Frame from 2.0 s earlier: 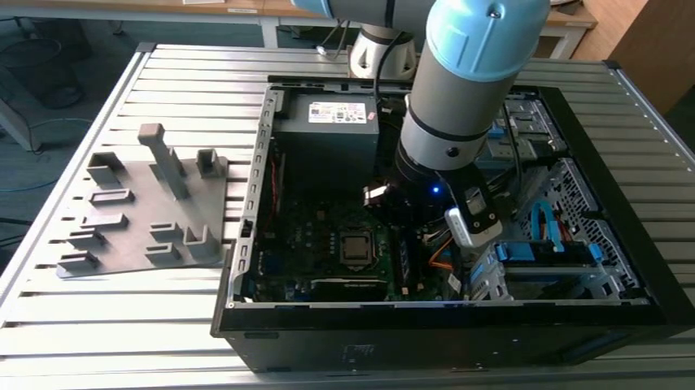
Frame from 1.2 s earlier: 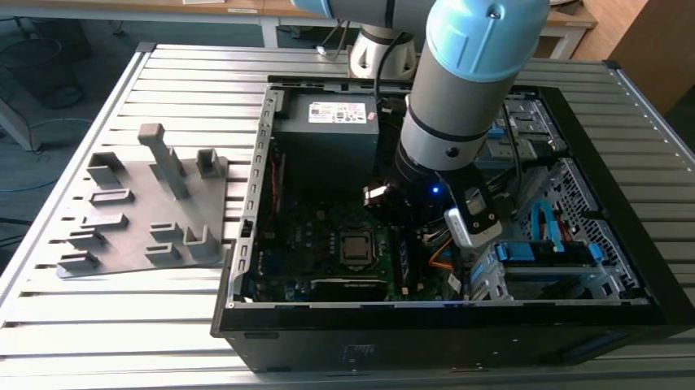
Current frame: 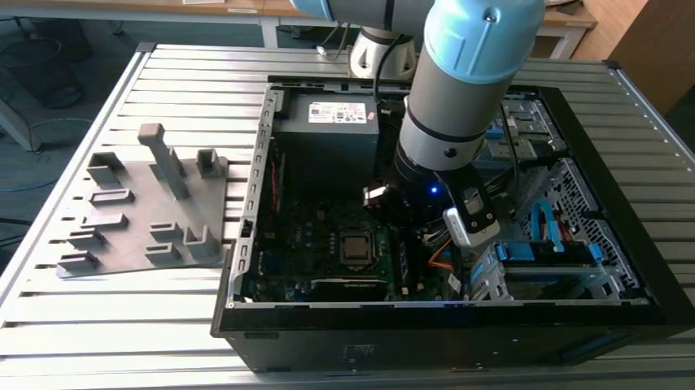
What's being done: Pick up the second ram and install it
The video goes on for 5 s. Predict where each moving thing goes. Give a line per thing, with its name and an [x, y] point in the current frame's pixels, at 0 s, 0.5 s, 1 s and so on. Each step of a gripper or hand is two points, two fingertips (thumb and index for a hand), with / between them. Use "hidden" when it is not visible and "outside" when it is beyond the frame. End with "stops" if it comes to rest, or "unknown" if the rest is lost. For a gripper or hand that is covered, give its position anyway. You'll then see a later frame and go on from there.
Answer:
human hand: outside outside outside outside outside [690, 311]/[666, 337] [693, 331]/[687, 349] outside outside outside outside

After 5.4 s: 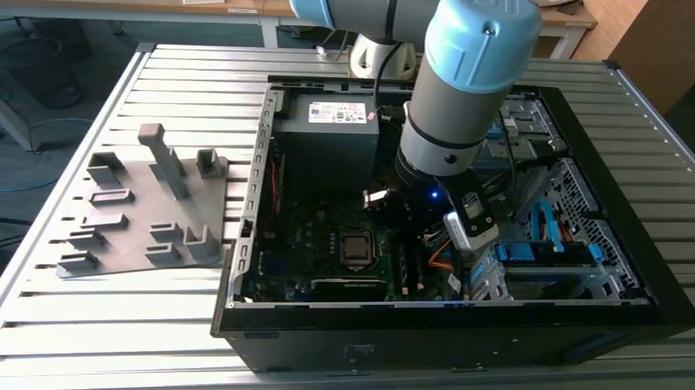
gripper: [407, 238]/[395, 238] [410, 231]/[398, 231] [412, 222]/[400, 222] [409, 212]/[408, 212] [409, 211]/[409, 211] [409, 211]/[409, 211] [408, 213]/[408, 213] [406, 214]/[406, 214] [405, 212]/[404, 212] [402, 211]/[402, 211] [400, 210]/[400, 210]

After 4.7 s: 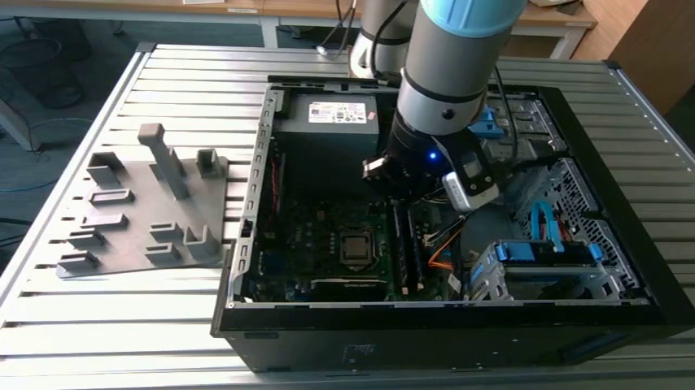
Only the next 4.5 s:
gripper: [401, 211]/[401, 211] [399, 209]/[399, 209] [398, 209]/[397, 209] [397, 211]/[397, 211] [397, 211]/[397, 211] [398, 214]/[398, 214] [400, 226]/[400, 226] [402, 238]/[401, 238] [403, 247]/[403, 247] [402, 251]/[402, 251]

